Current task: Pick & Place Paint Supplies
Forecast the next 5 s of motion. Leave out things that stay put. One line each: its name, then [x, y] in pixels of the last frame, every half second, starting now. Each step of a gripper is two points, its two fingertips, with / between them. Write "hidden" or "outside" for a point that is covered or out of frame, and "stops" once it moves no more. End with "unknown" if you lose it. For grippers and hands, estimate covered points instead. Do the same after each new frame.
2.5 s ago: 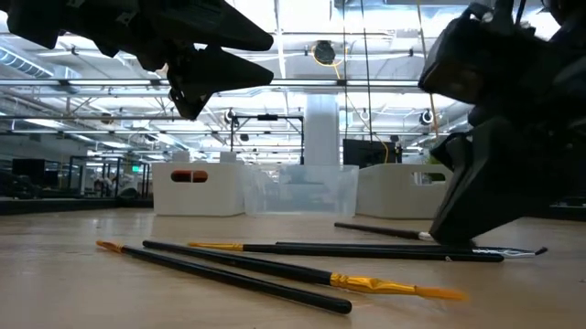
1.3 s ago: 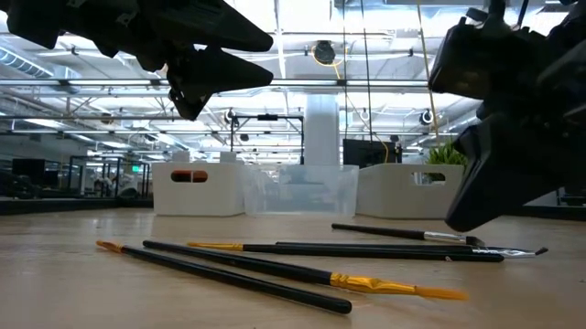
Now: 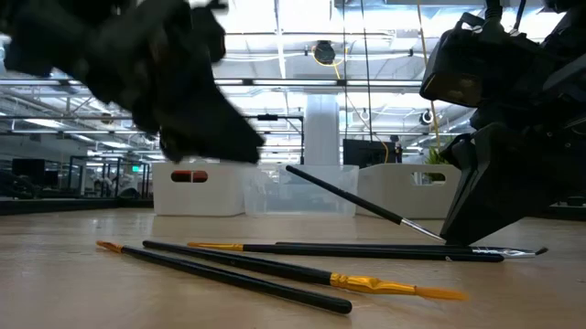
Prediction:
black flat paintbrush with silver ferrule: [375, 207] [375, 207] [375, 207] [375, 207] [380, 200] [380, 202] [377, 207] [377, 207] [377, 207] [379, 204] [378, 178]
robot's left gripper: [262, 159]/[265, 144] [296, 176]/[298, 170] [300, 175]/[300, 167] [303, 176]/[303, 169] [310, 157]/[310, 156] [314, 145]/[314, 145] [315, 154]/[318, 144] [314, 158]/[315, 142] [310, 168]/[312, 158] [310, 164]/[310, 162] [309, 149]/[309, 148]
robot's right gripper: [458, 257]/[458, 257] [457, 257]/[457, 257] [457, 257]/[457, 257] [457, 257]/[457, 257] [457, 257]/[457, 257] [457, 258]/[457, 258] [458, 258]/[458, 258] [458, 258]/[458, 258] [458, 258]/[458, 258] [458, 258]/[458, 258] [451, 243]/[451, 243]

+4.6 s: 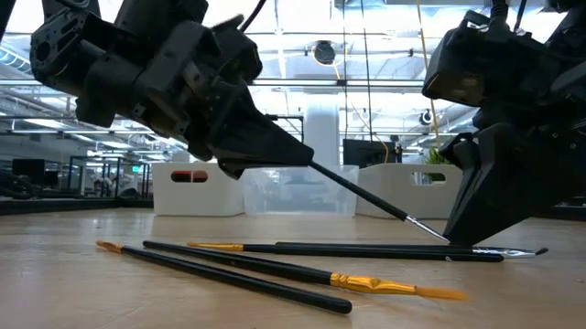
black flat paintbrush with silver ferrule: [380, 203] [377, 172] [335, 123] [319, 145] [303, 201] [299, 211] hidden hidden [299, 211] stops
black round paintbrush with silver ferrule: [412, 249] [412, 249] [412, 249] [412, 249] [412, 249] [412, 249] [412, 249] [429, 244] [471, 233] [490, 227] [491, 226]
thick paintbrush with gold ferrule: [305, 273] [305, 273] [305, 273] [305, 273] [305, 273] [305, 273] [306, 266] [335, 254] [405, 236] [433, 230] [441, 230]
black paintbrush with gold ferrule: [224, 276] [224, 276] [224, 276] [224, 276] [224, 276] [224, 276] [232, 266] [274, 252] [365, 236] [405, 231] [415, 230]
slim paintbrush with gold ferrule: [346, 251] [346, 251] [346, 251] [346, 251] [346, 251] [346, 251] [346, 251] [371, 247] [433, 236] [465, 232] [469, 231]
robot's left gripper: [310, 159]/[310, 158] [311, 126]/[311, 124] [285, 57]/[286, 56] [290, 128]/[290, 128] [287, 142]/[294, 136] [291, 74]/[286, 48] outside outside [283, 5]/outside [282, 12]/outside [282, 12]/outside
robot's right gripper: [458, 258]/[458, 258] [452, 228]/[452, 228] [431, 127]/[431, 127] [419, 142]/[419, 142] [400, 139]/[400, 139] outside [164, 279]/[164, 279] [282, 252]/[282, 252] [333, 114]/[333, 114] [459, 118]/[459, 118] [488, 192]/[488, 192]

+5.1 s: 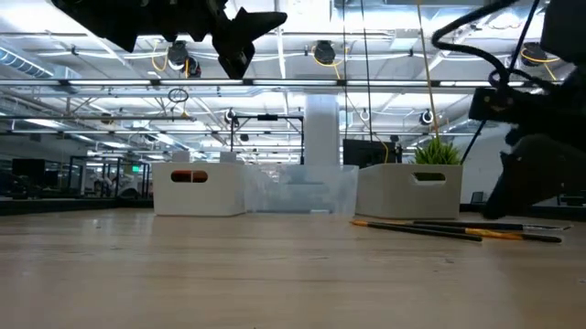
black round paintbrush with silver ferrule: [492, 226] [480, 226] [470, 226] [471, 225] [472, 224] [472, 224] [472, 224] [472, 224] [471, 224] stops
thick paintbrush with gold ferrule: [443, 230] [442, 230] [441, 230] [442, 230] [443, 230] [443, 230] [443, 230] [443, 230] [442, 230] [432, 230] [419, 228]
robot's left gripper: [284, 14]/outside [286, 26]/outside [286, 30]/outside [287, 33]/[280, 2] [284, 37]/[274, 4] [376, 93]/[382, 76] [415, 174]/[430, 173] [417, 187]/[432, 186] [407, 205]/[423, 207] [399, 220]/[411, 223] [406, 222]/[407, 222]
robot's right gripper: [485, 209]/[485, 209] [470, 203]/[470, 203] [530, 204]/[530, 204] [536, 224]/[536, 224] stops

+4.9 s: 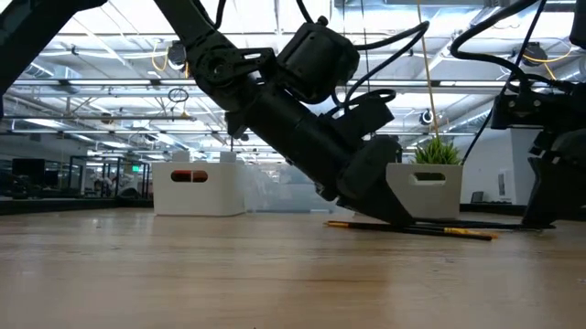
black round paintbrush with silver ferrule: [470, 224] [463, 206] [412, 123] [349, 141] [298, 162] [296, 197] [295, 211] stops
thick paintbrush with gold ferrule: [419, 228] [419, 228] [419, 228] [419, 228] [419, 228] [419, 228] [419, 228] [419, 228] [416, 222] [409, 207] [402, 191]
black paintbrush with gold ferrule: [408, 230] [408, 230] [408, 230] [408, 230] [408, 230] [408, 230] [408, 230] [408, 230] [404, 231] [392, 232] [381, 232]
robot's left gripper: [406, 222]/[407, 222] [407, 187]/[407, 187] [370, 107]/[371, 107] [285, 106]/[286, 106] [271, 146]/[273, 145] [276, 137]/[282, 130] [286, 119]/[289, 107] [288, 109]/[291, 97] [289, 109]/[292, 97] [289, 109]/[292, 97] [291, 99]/[294, 84]
robot's right gripper: [535, 228]/[535, 228] [534, 228]/[534, 228] [536, 230]/[536, 230] [532, 229]/[532, 229] [509, 224]/[509, 224] [488, 212]/[488, 212] [422, 115]/[422, 117] [454, 186]/[445, 193] [463, 243]/[457, 241] [490, 275]/[485, 273] [492, 277]/[489, 276]

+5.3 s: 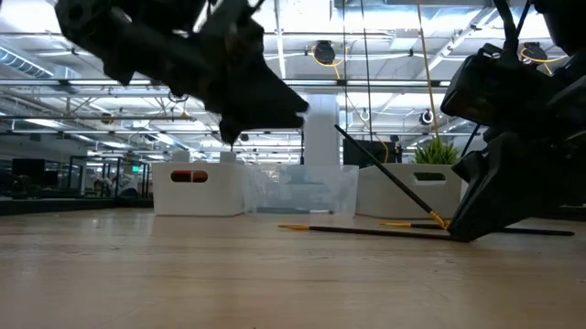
thick paintbrush with gold ferrule: [397, 182] [402, 181] [406, 168] [374, 108] [335, 130] [313, 171] [300, 203] [293, 210] stops
black paintbrush with gold ferrule: [374, 233] [373, 233] [370, 233] [372, 234] [375, 246] [379, 254] stops
slim paintbrush with gold ferrule: [478, 228] [478, 228] [478, 228] [478, 228] [478, 228] [478, 228] [478, 228] [469, 229] [455, 230] [441, 231] [431, 231]
robot's left gripper: [302, 117]/[305, 102] [353, 150]/[359, 133] [413, 142]/[418, 134] [378, 64]/[378, 64] [321, 91]/[321, 91] [318, 132]/[322, 129] [319, 110]/[330, 96] [313, 114]/[322, 95] [335, 139]/[345, 119] [334, 141]/[344, 121] [331, 173]/[339, 155]
robot's right gripper: [492, 278]/[489, 277] [492, 278]/[489, 277] [492, 278]/[489, 277] [465, 237]/[462, 237] [448, 221]/[446, 221] [437, 221]/[435, 221] [437, 221]/[435, 221] [421, 181]/[421, 181] [430, 205]/[430, 205] [398, 231]/[398, 231] [368, 217]/[368, 217]

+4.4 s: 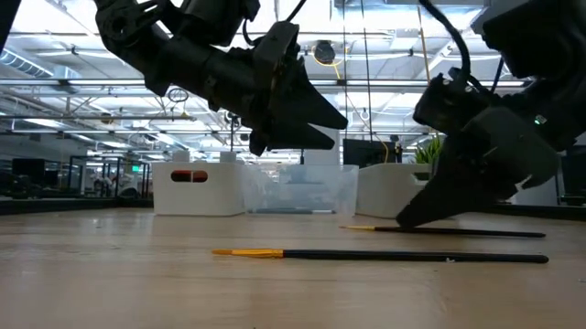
slim paintbrush with gold ferrule: [443, 231] [433, 231] [423, 231] [419, 230] [427, 228] [434, 226] [434, 226] [434, 226] [434, 226] [426, 222] [413, 218]
robot's left gripper: [334, 140]/[345, 120] [332, 155]/[339, 134] [349, 216]/[353, 214] [329, 237]/[330, 237] [344, 205]/[345, 205] [334, 246]/[334, 246] [332, 249]/[332, 249] [331, 250]/[332, 250] [331, 250]/[332, 250] [332, 249]/[332, 249] [346, 85]/[347, 80]
robot's right gripper: [406, 232]/[406, 232] [370, 219]/[370, 219] [371, 205]/[371, 205] [400, 134]/[400, 134] [406, 130]/[406, 130] [415, 143]/[415, 143] [504, 207]/[498, 215] [502, 211]/[501, 239] [518, 249]/[515, 272] [501, 257]/[501, 258] [482, 235]/[482, 235]

